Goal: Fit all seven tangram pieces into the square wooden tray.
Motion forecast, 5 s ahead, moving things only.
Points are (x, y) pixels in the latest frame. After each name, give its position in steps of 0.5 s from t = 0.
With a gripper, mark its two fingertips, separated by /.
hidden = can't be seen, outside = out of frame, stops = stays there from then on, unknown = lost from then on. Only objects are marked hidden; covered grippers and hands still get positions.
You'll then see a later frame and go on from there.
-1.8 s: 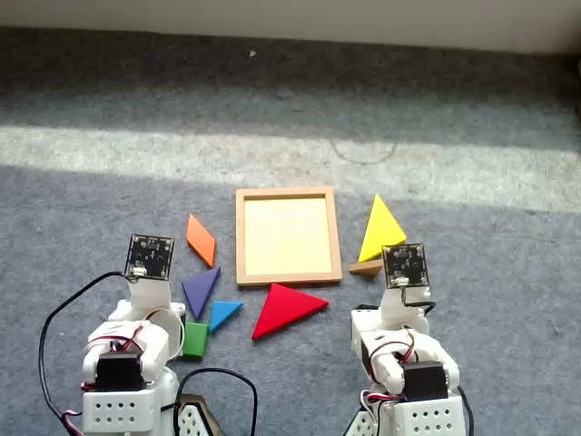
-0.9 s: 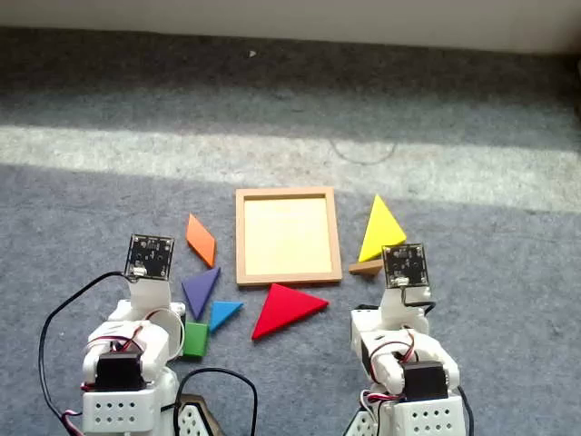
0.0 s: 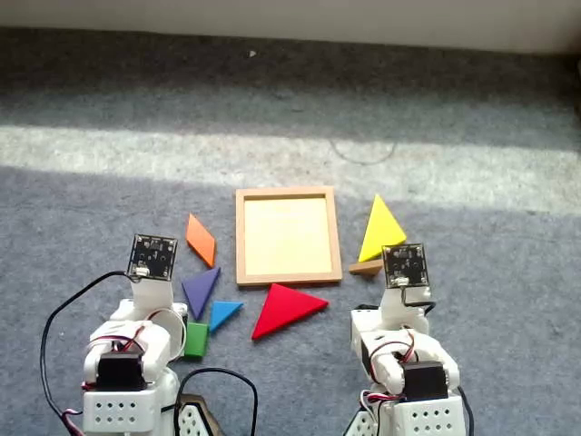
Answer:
left gripper: (157, 318)/(164, 318) (136, 314)/(143, 313) (137, 301)/(144, 302) stops
right gripper: (374, 315)/(381, 315) (383, 296)/(391, 297) (394, 252)/(404, 251) (386, 239)/(400, 239) (378, 227)/(396, 228) (361, 236)/(403, 240) (361, 237)/(403, 241) (364, 228)/(403, 234) (366, 222)/(401, 228) (367, 224)/(397, 228) (367, 228)/(397, 233)

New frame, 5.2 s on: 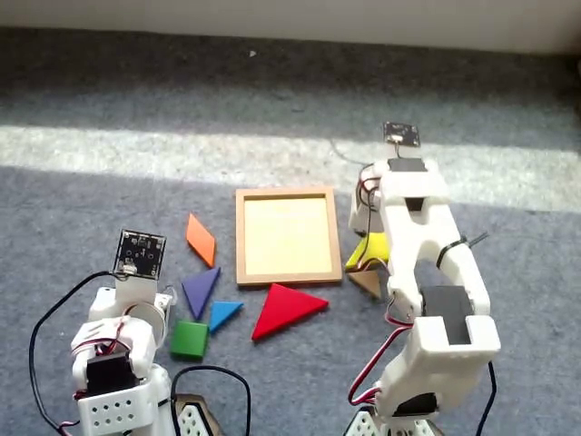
large yellow triangle: (376, 242) (375, 244) (375, 252) (375, 255) (374, 257) (373, 255) (372, 245) stops
right gripper: (367, 228)/(398, 233) (359, 237)/(399, 243) (356, 248)/(399, 256) (355, 251)/(399, 260) (352, 255)/(398, 264) (350, 255)/(394, 262) (354, 239)/(391, 241) (355, 242)/(391, 243) (350, 259)/(387, 258) (350, 256)/(386, 254) (350, 254)/(385, 251)

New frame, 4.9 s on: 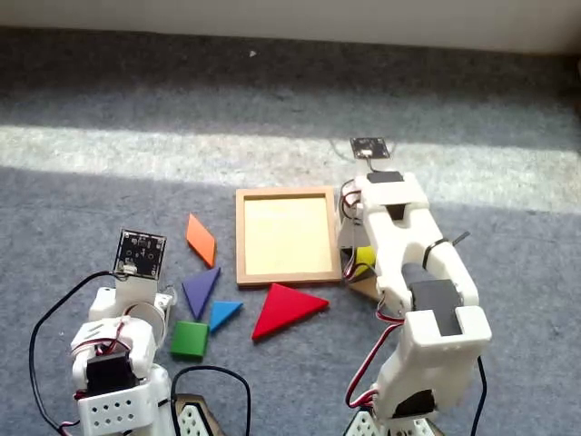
large yellow triangle: (370, 246) (369, 243) (368, 233) (368, 233) (368, 233) (366, 233) (355, 233) (342, 233) stops
right gripper: (350, 254)/(385, 252) (350, 252)/(384, 249) (350, 239)/(384, 236) (346, 234)/(386, 232) (344, 235)/(385, 233) (345, 235)/(383, 233) (326, 236)/(363, 232) (301, 237)/(339, 229) (287, 232)/(325, 224) (336, 226)/(367, 219) (365, 232)/(384, 225)

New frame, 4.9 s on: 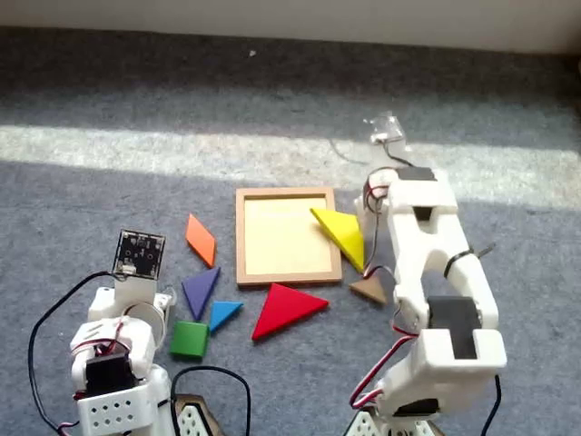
large yellow triangle: (344, 232) (321, 232) (304, 232) (292, 235) (278, 236) (266, 237) (255, 237) stops
large red triangle: (284, 308) (284, 308) (284, 308) (284, 308) (284, 309) (284, 311) (284, 312) (284, 312) (282, 312) (278, 311) (260, 303)
small blue triangle: (222, 313) (222, 313) (222, 313) (222, 313) (222, 313) (222, 313) (222, 313) (222, 313) (222, 313) (222, 313) (213, 304)
right gripper: (369, 232)/(389, 224) (347, 233)/(361, 228) (327, 233)/(337, 229) (310, 234)/(319, 230) (295, 243)/(304, 239) (286, 253)/(295, 247) (277, 262)/(285, 256) (281, 296)/(295, 282) (282, 320)/(300, 299) (279, 326)/(297, 302) (271, 320)/(288, 298)

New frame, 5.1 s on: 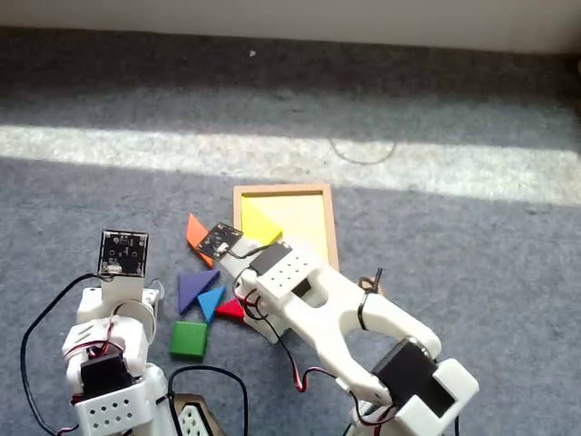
large red triangle: (256, 302) (251, 303) (251, 303) (251, 303) (251, 303) (251, 303) (254, 307) (270, 321) (290, 324) (312, 322) (317, 321)
right gripper: (269, 319)/(286, 297) (271, 304)/(285, 291) (268, 302)/(280, 290) (264, 300)/(274, 290) (276, 296)/(285, 288) (259, 299)/(267, 293) (245, 304)/(254, 300) (248, 314)/(257, 310) (269, 308)/(278, 304) (299, 293)/(309, 289) (326, 264)/(338, 259)

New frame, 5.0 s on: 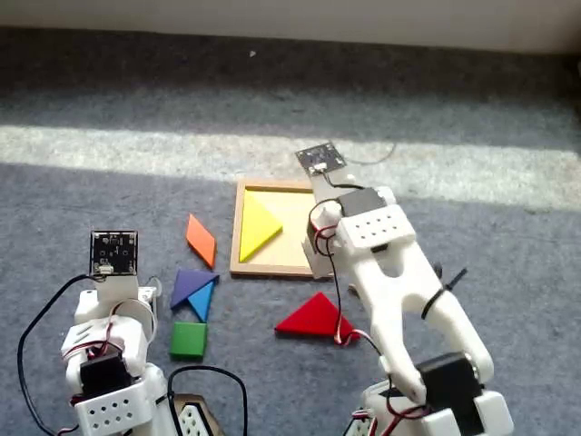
large red triangle: (317, 321) (317, 321) (317, 321) (317, 321) (317, 321) (315, 324) (313, 327) (313, 327) (314, 328) (307, 312) (292, 284)
right gripper: (326, 264)/(338, 259) (323, 302)/(330, 286) (319, 339)/(318, 302) (309, 343)/(314, 297) (309, 344)/(314, 296) (311, 346)/(315, 299) (311, 344)/(314, 303) (311, 344)/(314, 303) (312, 345)/(315, 304) (304, 328)/(310, 288) (290, 300)/(295, 261)

